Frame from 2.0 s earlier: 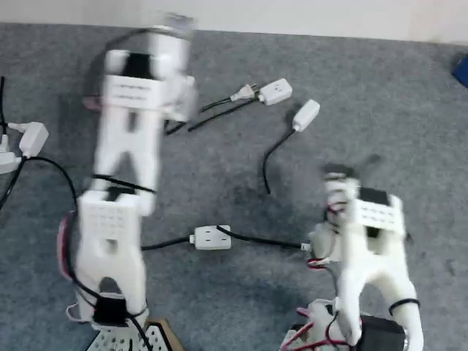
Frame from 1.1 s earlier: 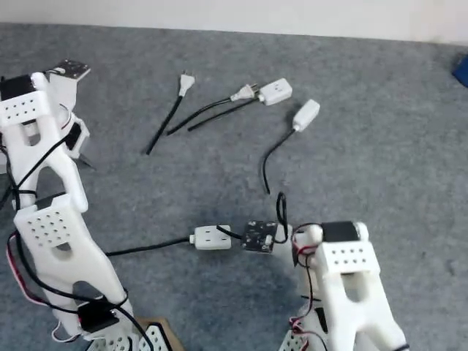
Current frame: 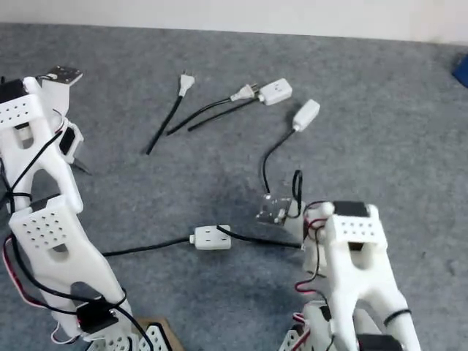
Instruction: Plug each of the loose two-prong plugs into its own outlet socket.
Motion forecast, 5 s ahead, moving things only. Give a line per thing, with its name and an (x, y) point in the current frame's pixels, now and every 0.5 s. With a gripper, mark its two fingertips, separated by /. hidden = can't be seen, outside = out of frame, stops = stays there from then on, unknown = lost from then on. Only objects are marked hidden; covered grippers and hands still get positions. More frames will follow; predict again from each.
white two-prong plug with black cord: (274, 241) (274, 241) (276, 240) (277, 239) (272, 200) (265, 151) (237, 129) (219, 123) (206, 132) (193, 145) hidden
left gripper: (44, 155)/(92, 175) (44, 155)/(92, 175) (41, 156)/(88, 176) (37, 157)/(84, 178) (49, 143)/(88, 160) (63, 124)/(96, 138) (76, 130)/(122, 135) (113, 181)/(174, 185) (140, 207)/(201, 212) (145, 208)/(203, 213) (147, 210)/(206, 215)
right gripper: (312, 265)/(316, 235) (309, 263)/(314, 237) (310, 258)/(314, 237) (311, 252)/(314, 238) (294, 226)/(301, 217) (272, 195)/(285, 191) (236, 182)/(252, 180) (216, 180)/(233, 179) (204, 190)/(221, 188) (194, 202)/(210, 198) (196, 207)/(212, 202)

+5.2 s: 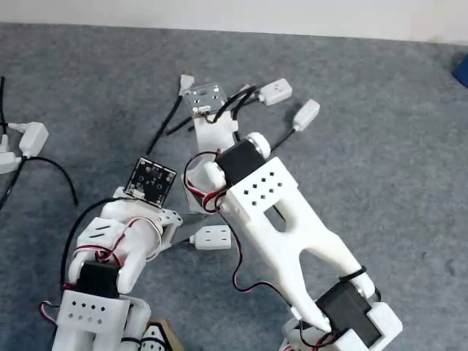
white two-prong plug with black cord: hidden hidden hidden hidden (230, 189) hidden hidden (244, 192) hidden hidden hidden
left gripper: (148, 210)/(208, 215) (141, 208)/(201, 210) (134, 206)/(193, 205) (126, 204)/(184, 201) stops
right gripper: (199, 208)/(214, 203) (208, 208)/(223, 203) (217, 209)/(232, 204) (219, 217)/(233, 211) (219, 237)/(232, 228) (225, 251)/(234, 238) (224, 241)/(235, 231) (217, 235)/(230, 228) (215, 251)/(225, 238) (219, 249)/(229, 236) (224, 248)/(233, 235)

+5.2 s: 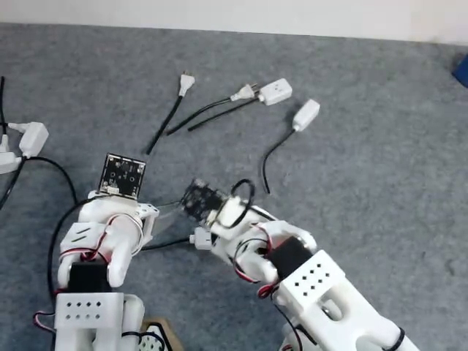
white two-prong plug with black cord: hidden hidden hidden hidden hidden hidden (175, 187) (208, 172) (244, 140) (237, 135) (221, 143)
left gripper: (126, 204)/(184, 202) (97, 210)/(151, 204) (63, 218)/(108, 202) (75, 221)/(131, 213) (96, 215)/(159, 205) (107, 203)/(171, 193) (102, 192)/(164, 181) (93, 192)/(154, 182) (124, 198)/(185, 198) (149, 197)/(195, 205) (153, 193)/(180, 201)
right gripper: (225, 247)/(235, 234) (219, 250)/(222, 235) (216, 252)/(217, 237) (204, 234)/(213, 221) (193, 227)/(202, 214) (193, 234)/(201, 220) (202, 235)/(211, 221) (217, 214)/(229, 205) (224, 190)/(239, 190) (214, 189)/(229, 192) (211, 196)/(226, 197)

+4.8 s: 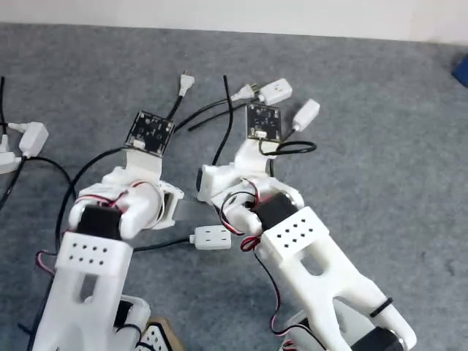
white two-prong plug with black cord: (221, 143) hidden hidden (263, 164) (288, 193) (304, 213) (304, 213) (304, 213) (304, 213) (305, 214) (307, 227)
left gripper: (152, 194)/(183, 203) (155, 192)/(177, 198) (155, 192)/(177, 198) (138, 186)/(188, 192) (129, 183)/(190, 187) (128, 184)/(188, 187) (129, 185)/(188, 190) (129, 186)/(189, 192) (133, 187)/(192, 195) stops
right gripper: (203, 196)/(218, 199) (223, 196)/(238, 195) (228, 197)/(244, 196) (234, 205)/(251, 204) (271, 210)/(297, 209) (284, 243)/(301, 216) (282, 259)/(281, 219) (280, 256)/(274, 218) (274, 250)/(269, 217) (270, 239)/(266, 217) (262, 230)/(266, 214)

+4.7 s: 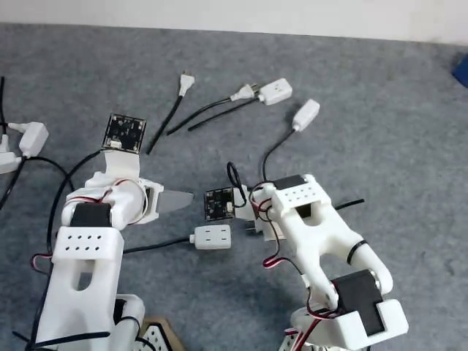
white two-prong plug with black cord: (305, 215) (307, 227) hidden (228, 233) hidden hidden (236, 244) (248, 245) (259, 251) (265, 256) (267, 257)
left gripper: (135, 189)/(194, 197) (132, 182)/(193, 188) (126, 164)/(192, 167) (130, 178)/(192, 183) (132, 185)/(192, 191) (129, 184)/(191, 189) (128, 183)/(191, 190) (116, 173)/(180, 176) (120, 185)/(182, 190) (111, 190)/(172, 192) (97, 192)/(156, 187)
right gripper: (268, 235)/(265, 219) (249, 223)/(255, 209) (216, 208)/(228, 197) (202, 209)/(214, 198) (195, 213)/(207, 202) (202, 213)/(215, 202) (207, 214)/(220, 204) (219, 217)/(232, 204) (237, 241)/(247, 214) (244, 253)/(252, 221) (243, 253)/(250, 223)

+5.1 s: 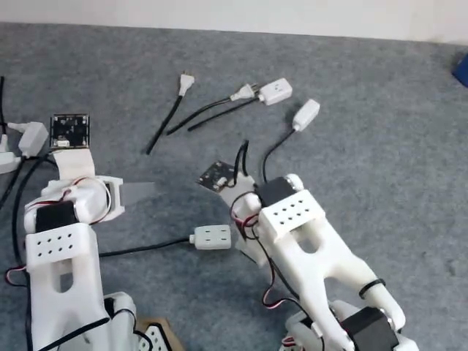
white two-prong plug with black cord: (268, 254) (276, 252) hidden hidden hidden hidden (275, 257) (275, 258) (273, 259) (269, 258) (235, 255)
left gripper: (97, 192)/(156, 187) (97, 192)/(156, 187) (97, 192)/(156, 187) (97, 192)/(156, 187) (95, 192)/(155, 188) (93, 195)/(151, 190) (90, 197)/(148, 191) (87, 198)/(145, 192) (85, 198)/(144, 192) (87, 198)/(145, 192) (108, 177)/(171, 183)
right gripper: (243, 252)/(250, 222) (250, 252)/(257, 221) (243, 253)/(251, 223) (235, 254)/(245, 225) (233, 254)/(243, 227) (237, 253)/(248, 226) (242, 252)/(253, 226) (243, 254)/(254, 227) (243, 251)/(253, 227) (241, 243)/(251, 224) (203, 230)/(214, 216)

